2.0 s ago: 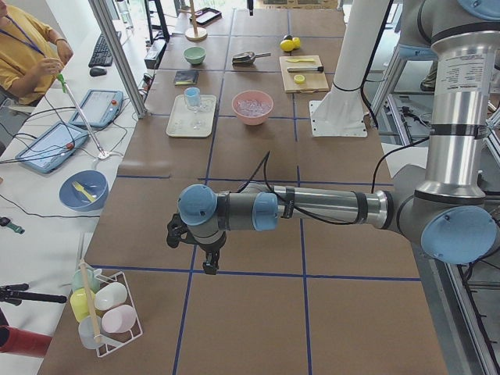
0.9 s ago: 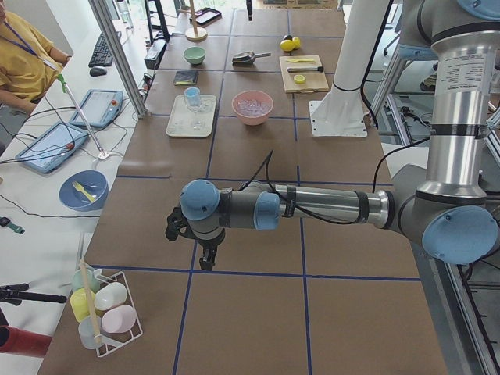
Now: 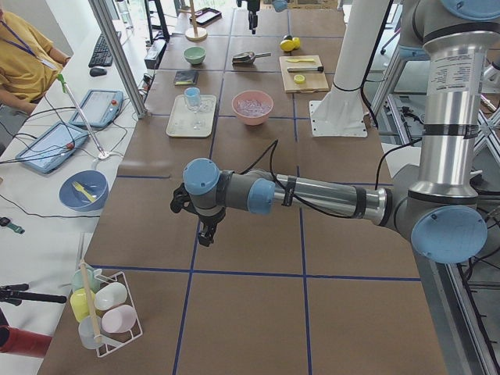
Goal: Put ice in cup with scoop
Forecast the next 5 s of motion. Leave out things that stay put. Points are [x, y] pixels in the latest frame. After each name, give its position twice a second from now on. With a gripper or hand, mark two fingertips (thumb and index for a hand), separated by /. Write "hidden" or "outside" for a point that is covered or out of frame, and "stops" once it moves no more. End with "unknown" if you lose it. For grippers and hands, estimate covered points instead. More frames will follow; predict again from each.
metal scoop: [248, 58] [248, 58] [248, 58] [248, 58] [248, 58] [247, 57] [247, 55] [249, 57] [251, 60] [254, 63] [257, 66]
robot's left gripper: [211, 240]/[222, 216] [214, 192]/[233, 177] [216, 163]/[237, 156] [213, 153]/[234, 148] [214, 149]/[235, 144] [214, 148]/[235, 144] [217, 145]/[238, 141] [232, 135]/[251, 133] [245, 131]/[263, 130] stops
robot's right gripper: [256, 35]/[254, 30] [258, 42]/[258, 38] [264, 53]/[263, 47] [266, 59]/[267, 51] [268, 62]/[268, 54] [267, 62]/[268, 57] [267, 59]/[267, 57] [270, 57]/[269, 55] [275, 56]/[273, 55] [275, 56]/[273, 54] [278, 53]/[275, 51]

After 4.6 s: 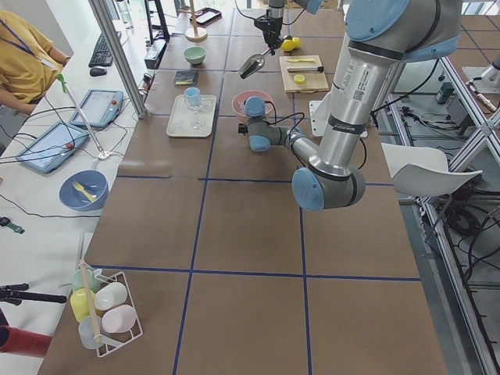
metal scoop: [255, 64] [258, 67] [261, 70] [261, 73] [260, 77] [259, 80] [259, 81] [260, 83] [259, 85] [257, 87] [255, 90]
robot's right gripper: [275, 55]/[273, 54] [279, 53]/[276, 51] [279, 53]/[276, 52] [278, 53]/[275, 52] [276, 56]/[272, 55] [271, 59]/[267, 58] [271, 61]/[267, 60] [272, 61]/[268, 60] [270, 59]/[266, 57] [266, 68]/[262, 66] [265, 71]/[262, 70]

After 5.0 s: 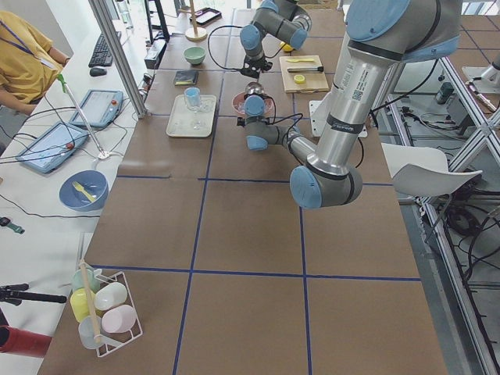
metal scoop: [255, 90] [256, 91] [256, 93] [256, 95] [256, 96] [257, 97] stops
robot's right gripper: [266, 71]/[262, 70] [268, 71]/[264, 70] [268, 75]/[264, 75] [267, 80]/[263, 79] [267, 83]/[263, 82] [268, 84]/[264, 84] [268, 87]/[264, 86] [266, 88]/[263, 87] [265, 85]/[262, 84] [271, 91]/[267, 89] [271, 90]/[267, 89]

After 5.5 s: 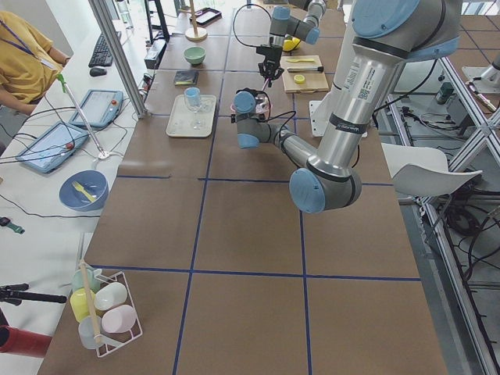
metal scoop: [260, 97] [259, 96] [258, 95] [257, 95] [252, 91] [244, 84] [234, 79] [222, 75] [214, 72] stops
robot's left gripper: [240, 122]/[258, 122] [237, 124]/[256, 124] [236, 124]/[255, 124] [235, 124]/[254, 124] [235, 124]/[254, 124] [228, 129]/[247, 128] [219, 139]/[239, 137] stops
robot's right gripper: [271, 87]/[267, 86] [271, 86]/[268, 85] [271, 87]/[268, 86] [270, 88]/[267, 88] [270, 86]/[267, 86] [263, 79]/[260, 79] [254, 68]/[252, 67] [241, 63]/[239, 61] [234, 65]/[233, 64] [232, 63]/[231, 61] [233, 60]/[232, 58]

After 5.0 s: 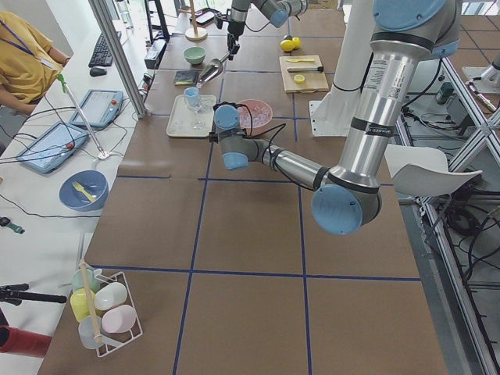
metal scoop: [212, 70] [215, 63] [217, 56] [221, 48] [226, 41] [231, 39] [237, 47] [240, 53] [243, 57] stops
robot's left gripper: [218, 140]/[238, 139] [218, 140]/[239, 138] [216, 140]/[237, 138] [212, 139]/[233, 137] [209, 138]/[230, 137] [209, 140]/[230, 138] [207, 148]/[229, 146] [205, 164]/[226, 159] [204, 168]/[225, 162] [199, 172]/[221, 165] [189, 193]/[210, 183]
robot's right gripper: [233, 60]/[232, 58] [232, 57]/[230, 55] [234, 49]/[233, 47] [245, 37]/[245, 35] [248, 35]/[248, 33] [248, 37]/[249, 36] [256, 50]/[256, 49] [260, 58]/[261, 56] [262, 59]/[262, 58] [263, 62]/[263, 57] [267, 64]/[267, 56]

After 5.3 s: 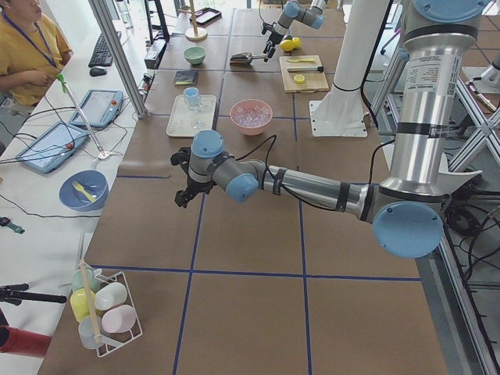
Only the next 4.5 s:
hand on the left: [49, 76]/[50, 80] [56, 73]/[57, 78] [62, 71]/[65, 76] [46, 35]/[51, 39] [36, 23]/[38, 24] [29, 17]/[28, 16] [22, 12]/[17, 8] [27, 14]/[26, 12] [33, 17]/[35, 15] [38, 19]/[43, 19]
robot's left gripper: [183, 208]/[204, 195] [185, 229]/[203, 210] [201, 232]/[214, 210] [218, 246]/[227, 221] [217, 252]/[226, 225] [213, 256]/[223, 230] [206, 263]/[217, 236] [204, 261]/[214, 234] [205, 262]/[216, 234] [208, 263]/[218, 235]
robot's right gripper: [266, 60]/[265, 52] [255, 39]/[254, 32] [249, 19]/[248, 12] [252, 15]/[250, 9] [252, 15]/[251, 10] [249, 14]/[248, 8] [248, 14]/[247, 8] [246, 13]/[244, 7] [246, 12]/[244, 6] [247, 9]/[246, 3]

